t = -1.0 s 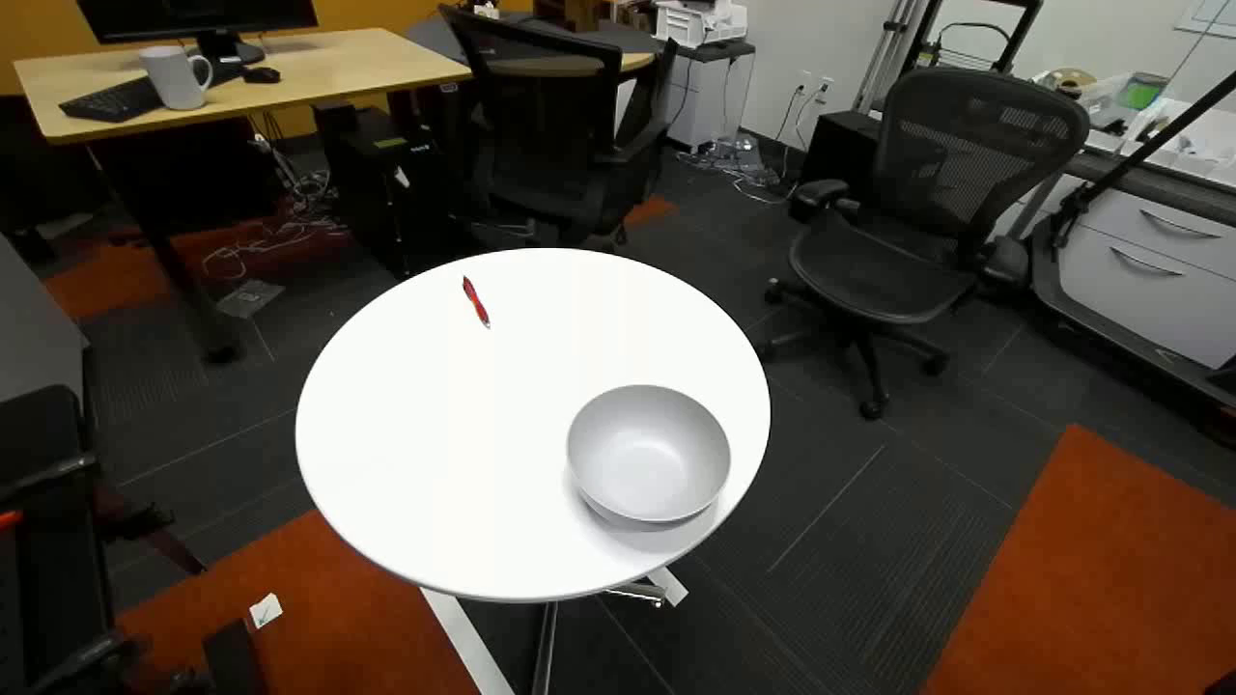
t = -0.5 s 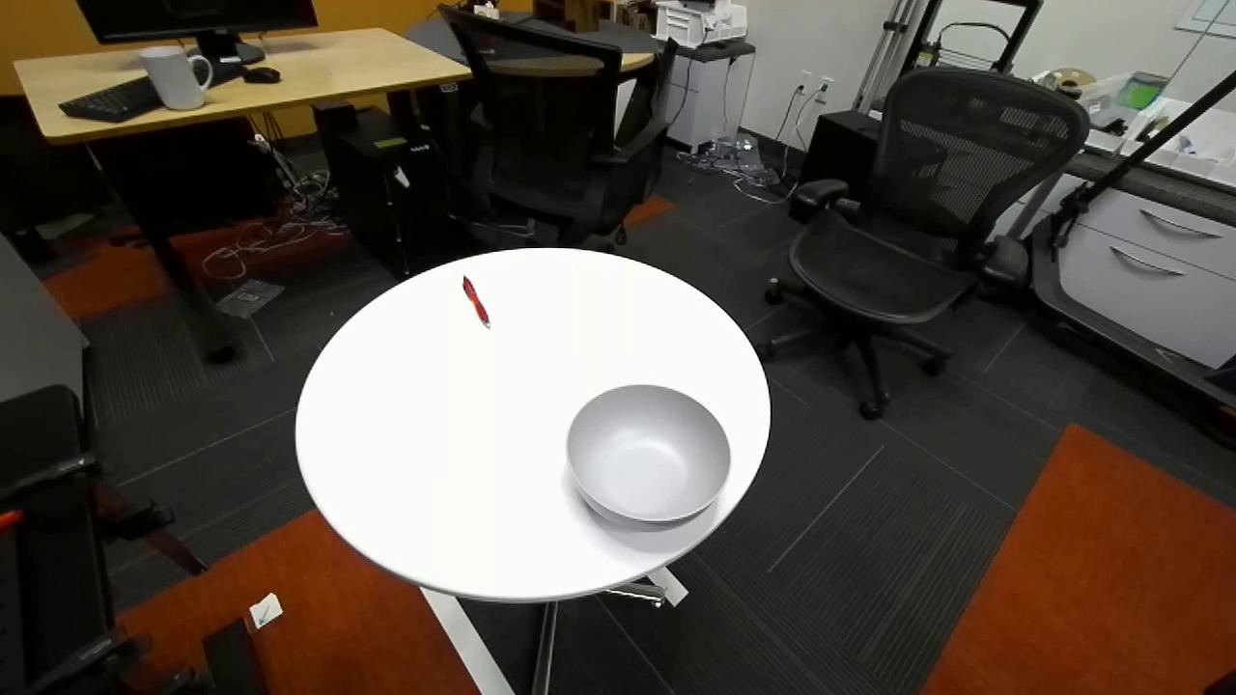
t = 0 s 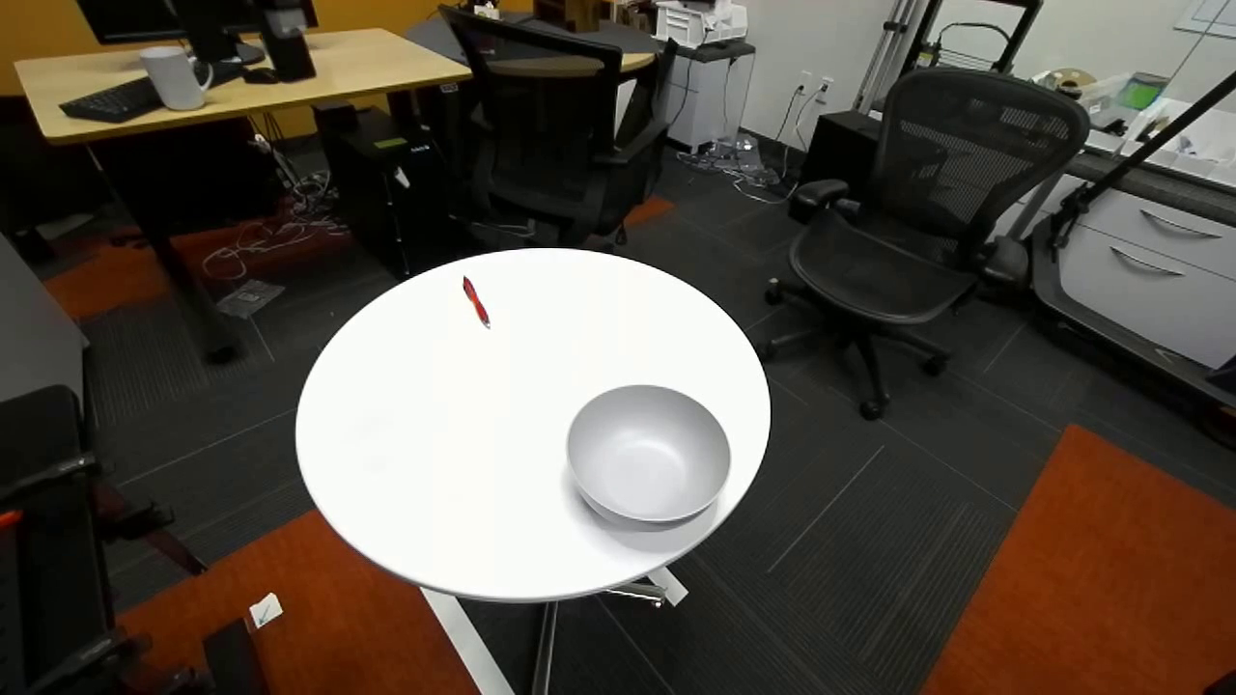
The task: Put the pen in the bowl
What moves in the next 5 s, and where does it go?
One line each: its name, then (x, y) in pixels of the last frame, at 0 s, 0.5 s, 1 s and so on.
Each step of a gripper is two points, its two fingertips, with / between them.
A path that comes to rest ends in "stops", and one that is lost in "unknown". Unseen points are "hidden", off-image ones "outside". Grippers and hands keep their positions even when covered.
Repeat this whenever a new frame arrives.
gripper: (301, 73)/(223, 56) (393, 160)/(307, 158) (426, 185)/(346, 195) (432, 187)/(353, 198) (444, 201)/(375, 220) (476, 230)/(415, 249) (478, 257)/(420, 274) (487, 272)/(431, 287) (502, 278)/(447, 292) (500, 287)/(445, 300) (488, 294)/(462, 301)

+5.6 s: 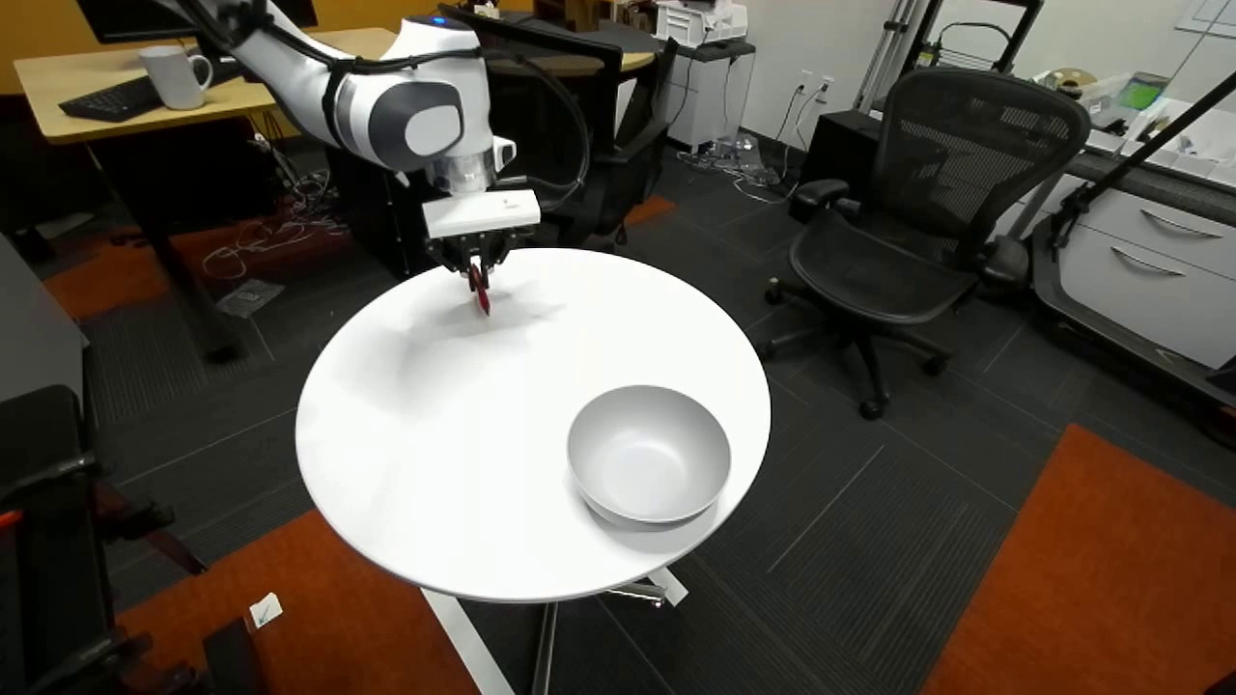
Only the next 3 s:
red pen: (479, 290) (525, 303) (572, 317) (614, 343) (640, 398) (641, 467) (641, 471)
gripper: (486, 283)/(476, 285) (534, 223)/(522, 225) (597, 264)/(583, 264) (633, 340)/(620, 337) (663, 383)/(652, 377) (685, 405)/(657, 391) (703, 405)/(643, 374)

